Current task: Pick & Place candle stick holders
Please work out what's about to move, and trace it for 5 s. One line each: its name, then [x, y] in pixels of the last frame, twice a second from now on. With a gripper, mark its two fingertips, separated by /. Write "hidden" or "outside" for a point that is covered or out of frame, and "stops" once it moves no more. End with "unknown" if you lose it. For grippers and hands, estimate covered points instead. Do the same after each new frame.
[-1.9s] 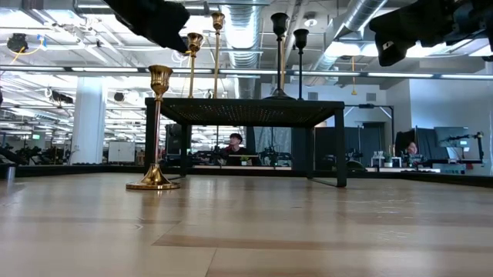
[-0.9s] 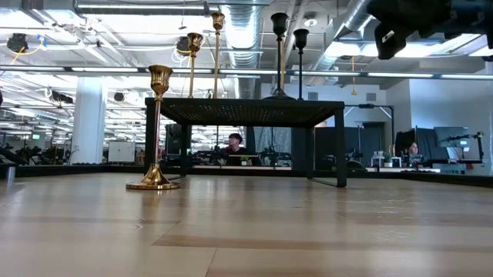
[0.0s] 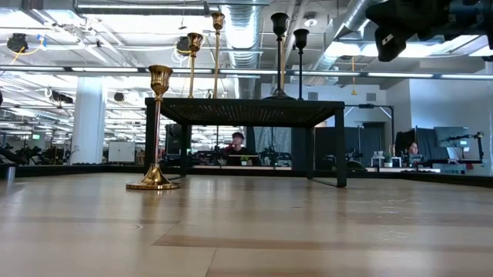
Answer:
robot's left gripper: outside outside outside [134, 54]/[134, 54] [153, 71]/[153, 71] [132, 49]/[132, 49] [127, 43]/[127, 43] [122, 28]/[121, 28] [133, 92]/[133, 92] [124, 116]/[124, 116] [128, 120]/[128, 120]

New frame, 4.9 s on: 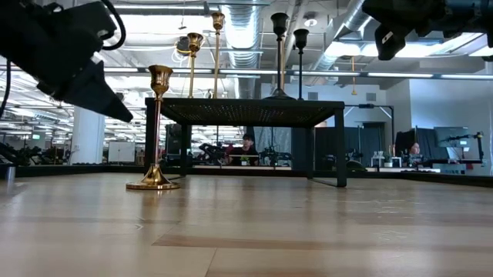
short gold candlestick holder: [156, 129] [156, 129] [156, 129] [156, 129] [156, 129] [156, 129] [156, 129] [176, 95] [197, 62] [218, 29] [219, 48]
robot's left gripper: [128, 118]/[128, 118] [127, 123]/[127, 123] [139, 125]/[139, 125] [135, 134]/[137, 133] [153, 124]/[158, 124] [161, 125]/[170, 124] [163, 126]/[165, 126] [162, 122]/[162, 121] outside [221, 15]/[221, 14] [223, 52]/[224, 51]

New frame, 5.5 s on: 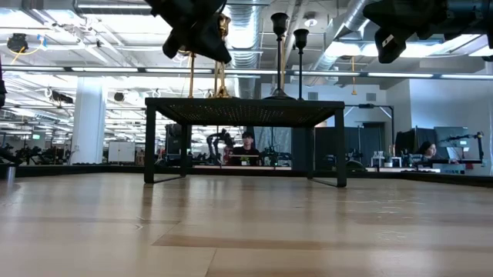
robot's left gripper: [226, 61]/[227, 61] [230, 63]/[230, 63] [235, 64]/[238, 62] [235, 64]/[240, 61] [233, 60]/[240, 55] [220, 46]/[225, 40] [216, 15]/[217, 2] outside outside outside outside

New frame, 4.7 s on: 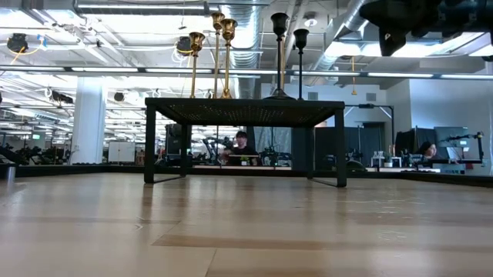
robot's left gripper: outside outside [102, 11]/[102, 11] [101, 28]/[100, 28] [101, 29]/[100, 29] [100, 29]/[100, 29] [100, 29]/[100, 28] [100, 30]/[99, 29] [100, 30]/[99, 30] [107, 21]/[107, 21] [100, 19]/[99, 19]
robot's right gripper: [360, 13]/[360, 13] [378, 13]/[378, 13] [399, 12]/[399, 12] [410, 17]/[410, 17] [409, 7]/[409, 7] [406, 19]/[406, 19] [400, 33]/[400, 33] [401, 52]/[401, 52] [402, 67]/[402, 67] stops

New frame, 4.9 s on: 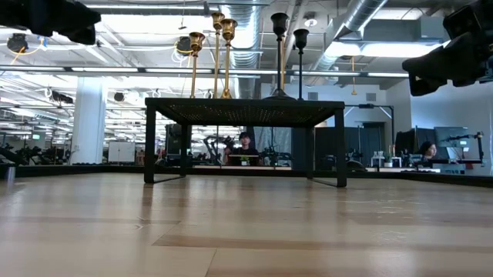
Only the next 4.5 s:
robot's left gripper: [101, 23]/[100, 23] [77, 33]/[76, 33] [64, 54]/[63, 54] [63, 56]/[61, 56] [62, 72]/[60, 72] [58, 95]/[57, 95] [56, 110]/[55, 109] [57, 109]/[56, 108] stops

